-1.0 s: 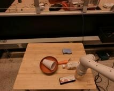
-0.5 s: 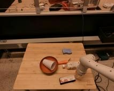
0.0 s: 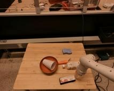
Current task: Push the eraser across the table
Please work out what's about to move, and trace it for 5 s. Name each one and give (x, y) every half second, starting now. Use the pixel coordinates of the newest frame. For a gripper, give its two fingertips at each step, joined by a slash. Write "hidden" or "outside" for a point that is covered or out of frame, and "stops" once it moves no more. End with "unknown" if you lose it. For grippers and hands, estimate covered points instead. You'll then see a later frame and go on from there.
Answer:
black eraser with white label: (67, 80) (67, 80) (67, 80) (67, 80) (67, 80) (67, 80) (66, 80) (65, 81) (64, 81) (62, 81) (60, 82)
robot's right gripper: (76, 78)/(75, 77) (77, 82)/(74, 74) (78, 84)/(73, 72) (78, 84)/(73, 72) (79, 84)/(74, 72) (77, 80)/(75, 75) (76, 78)/(76, 77) (72, 78)/(71, 77) (70, 78)/(70, 77) (68, 78)/(68, 77) (66, 77)/(66, 76)

